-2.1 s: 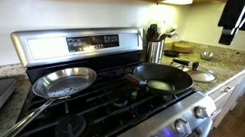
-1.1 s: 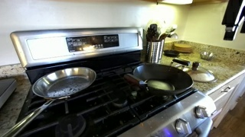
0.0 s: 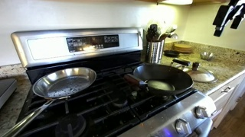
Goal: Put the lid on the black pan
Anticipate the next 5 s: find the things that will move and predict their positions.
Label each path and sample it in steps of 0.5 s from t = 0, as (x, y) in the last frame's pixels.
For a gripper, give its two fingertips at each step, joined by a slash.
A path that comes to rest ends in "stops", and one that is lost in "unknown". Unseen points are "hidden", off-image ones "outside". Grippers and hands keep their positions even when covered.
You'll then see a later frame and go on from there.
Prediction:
gripper: (233, 28)/(217, 35) (229, 32)/(211, 36) (227, 44)/(209, 45) (226, 43)/(208, 45) (223, 46)/(207, 46) (211, 55)/(197, 54) (203, 59)/(189, 58) (199, 63)/(186, 63) (199, 65)/(188, 64) (201, 67)/(190, 67) (197, 67)/(191, 66)

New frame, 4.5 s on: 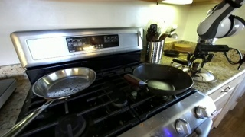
steel lid with dark knob: (196, 73) (196, 73) (200, 71) (203, 57) (202, 45) (191, 48) (179, 54) (167, 60) (162, 68) (165, 74) (166, 75)
gripper: (201, 67)/(190, 66) (197, 67)/(191, 66) (200, 65)/(193, 65) (205, 51)/(199, 51) (204, 38)/(198, 38) (191, 35)/(185, 35) (177, 41)/(172, 42) (167, 49)/(162, 50) (162, 57)/(157, 58) (165, 63)/(162, 65) (164, 64)/(161, 66)

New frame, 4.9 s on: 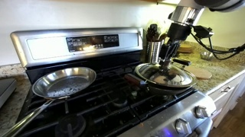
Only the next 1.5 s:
gripper: (165, 64)/(161, 66) (166, 61)/(160, 64) (171, 51)/(163, 54) (187, 33)/(178, 34)

